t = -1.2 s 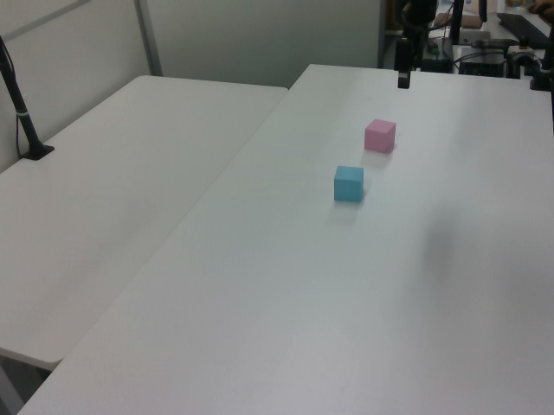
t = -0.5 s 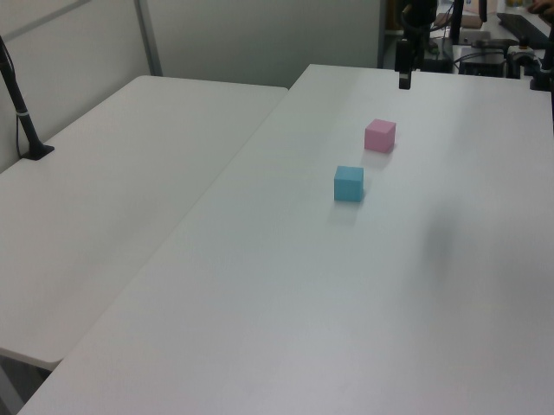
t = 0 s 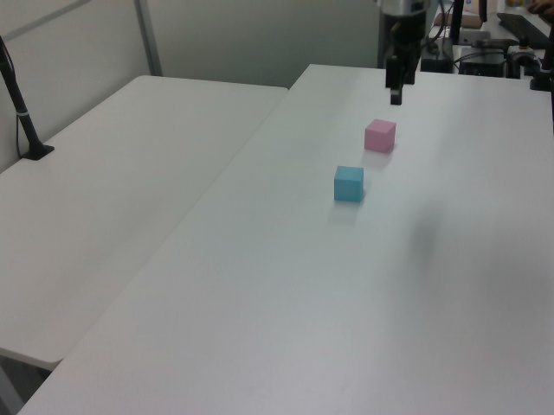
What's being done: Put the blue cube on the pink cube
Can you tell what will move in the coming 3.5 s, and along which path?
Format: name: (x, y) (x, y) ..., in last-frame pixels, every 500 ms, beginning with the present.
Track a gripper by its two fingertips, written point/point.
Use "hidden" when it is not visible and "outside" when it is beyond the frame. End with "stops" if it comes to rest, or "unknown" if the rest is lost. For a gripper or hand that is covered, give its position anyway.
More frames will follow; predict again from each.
blue cube: (349, 184) (349, 184) (349, 184) (354, 165) (369, 126) (382, 111) stops
gripper: (408, 86)/(396, 104) (368, 127)/(360, 147) (353, 167)/(347, 189) (351, 168)/(346, 182) (375, 116)/(370, 127) (387, 102)/(381, 116) (388, 93)/(378, 111) (388, 59)/(372, 76)

